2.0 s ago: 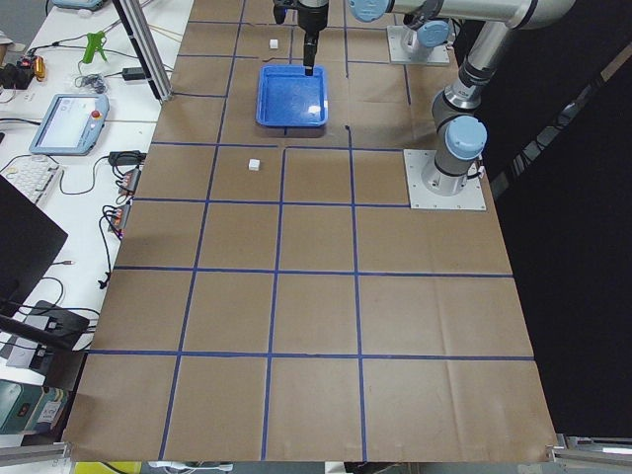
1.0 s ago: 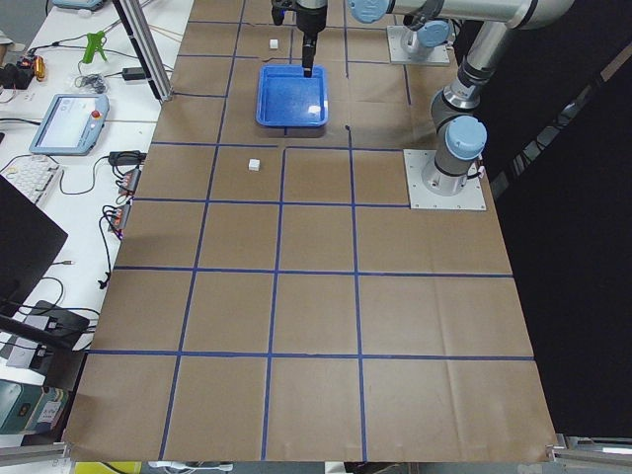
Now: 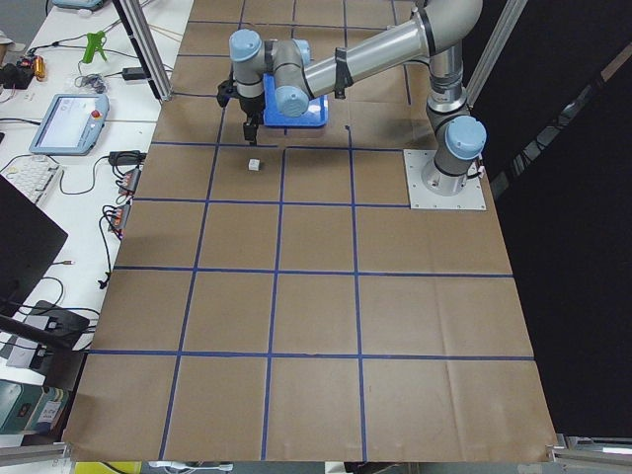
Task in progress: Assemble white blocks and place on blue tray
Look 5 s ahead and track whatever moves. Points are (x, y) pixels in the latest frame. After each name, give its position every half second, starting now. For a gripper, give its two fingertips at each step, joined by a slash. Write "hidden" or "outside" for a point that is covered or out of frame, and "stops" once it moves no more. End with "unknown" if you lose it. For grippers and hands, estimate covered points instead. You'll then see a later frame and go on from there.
small white block: (254, 165) (254, 165) (255, 164) (255, 163) (258, 153) (265, 123) (283, 100) (299, 88) (300, 90) (301, 93) (299, 96)
small white block: hidden (274, 43) (274, 43) (274, 43) (274, 43) hidden hidden hidden hidden (273, 13) hidden
robot's left gripper: (255, 144)/(261, 125) (250, 173)/(258, 154) (247, 177)/(254, 160) (248, 171)/(253, 160) (252, 166)/(255, 158) (258, 136)/(260, 129) (282, 98)/(282, 91) (297, 94)/(298, 88) (300, 99)/(301, 93) stops
robot's right gripper: outside outside (275, 4)/(254, 5) (275, 28)/(255, 28) (282, 41)/(263, 40) (286, 45)/(268, 45) (282, 46)/(272, 46) (278, 44)/(270, 44) (272, 31)/(264, 30) (279, 17)/(271, 16) (291, 19)/(282, 19)

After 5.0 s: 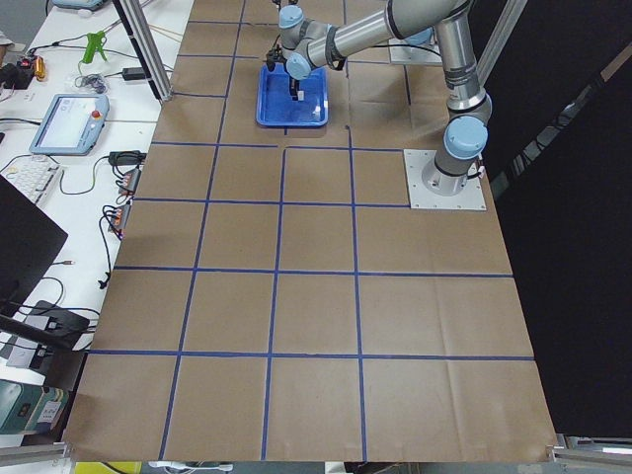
small white block: hidden hidden hidden hidden hidden (288, 49) (291, 67) (293, 81) (295, 87) stops
robot's left gripper: (296, 101)/(297, 95) (296, 103)/(297, 92) (291, 98)/(294, 83) (291, 81)/(291, 63) (309, 66)/(309, 47) (313, 59)/(313, 40) stops
robot's right gripper: (291, 19)/(282, 19) (292, 19)/(283, 19) (293, 17)/(284, 16) (294, 17)/(286, 16) (294, 31)/(285, 30) (294, 52)/(286, 52) (297, 70)/(288, 69) (299, 85)/(290, 84) (301, 90)/(293, 90) stops

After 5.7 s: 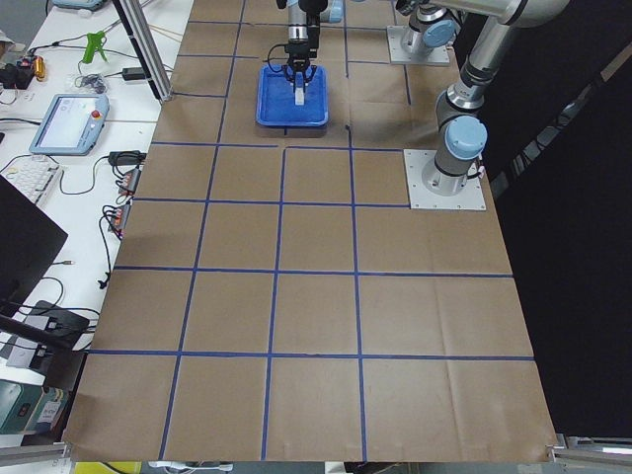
robot's right gripper: (305, 95)/(297, 95) (306, 96)/(297, 96) (307, 97)/(298, 97) (305, 96)/(297, 96) (305, 97)/(297, 96) (306, 97)/(297, 96) (307, 97)/(296, 96) (307, 96)/(295, 96) (309, 91)/(288, 90) (303, 76)/(282, 74) (303, 43)/(284, 39)

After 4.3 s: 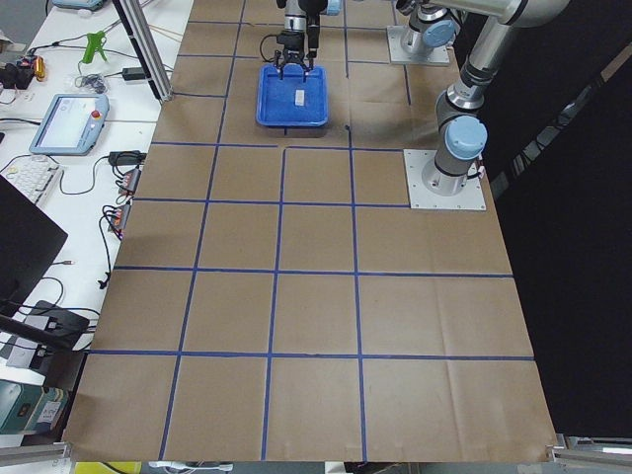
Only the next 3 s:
robot's right gripper: (305, 84)/(284, 81) (303, 54)/(283, 52) (302, 22)/(290, 14) outside outside outside outside

